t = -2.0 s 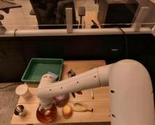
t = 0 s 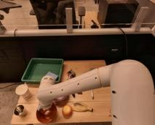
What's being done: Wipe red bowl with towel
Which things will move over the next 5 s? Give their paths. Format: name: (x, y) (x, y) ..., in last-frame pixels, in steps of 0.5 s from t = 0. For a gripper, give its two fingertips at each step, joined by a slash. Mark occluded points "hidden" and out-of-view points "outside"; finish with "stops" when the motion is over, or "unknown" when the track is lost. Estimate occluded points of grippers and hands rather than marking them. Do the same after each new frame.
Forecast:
red bowl: (46, 113) (46, 113) (46, 113) (46, 113) (46, 113) (46, 112) (44, 113) (44, 114) (48, 116) (51, 114) (52, 112)
small pale blue towel: (41, 107) (41, 107) (41, 107) (41, 109) (41, 110) (39, 113) (39, 117) (42, 118) (47, 114) (48, 110) (46, 110)
robot's right gripper: (43, 107)/(43, 106) (43, 107)/(43, 106) (43, 107)/(43, 106) (44, 108)/(43, 107) (44, 109)/(44, 108) (41, 112)/(40, 110) (38, 119)/(38, 117) (44, 120)/(44, 119) (50, 113)/(50, 112) (51, 109)/(51, 108) (47, 109)/(46, 108)

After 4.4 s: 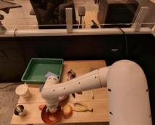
red bowl: (51, 114) (52, 112) (51, 113) (51, 113) (51, 113) (52, 115) (54, 114) (53, 112) (52, 112) stops
small pale blue towel: (49, 110) (46, 109) (46, 112) (47, 115) (48, 116) (51, 113) (51, 110) (47, 109) (46, 111) (48, 113) (50, 116)
apple: (67, 110) (67, 110) (67, 110) (67, 110) (67, 110) (68, 110) (69, 108) stops
robot's right gripper: (51, 110)/(51, 108) (48, 109)/(48, 107) (44, 112)/(44, 111) (45, 117)/(44, 115) (52, 116)/(52, 115) (55, 113)/(54, 111) (53, 108)/(53, 107) (47, 109)/(47, 107) (44, 114)/(44, 112) (47, 117)/(46, 116) (53, 117)/(52, 115)

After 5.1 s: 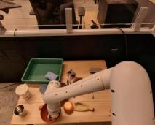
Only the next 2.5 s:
small pale blue towel: (50, 116) (51, 115) (50, 112) (46, 112) (44, 113) (45, 116)
robot's right gripper: (53, 116)/(53, 115) (54, 114)/(53, 113) (52, 111)/(52, 110) (49, 111)/(48, 109) (46, 113)/(45, 112) (46, 117)/(46, 115)

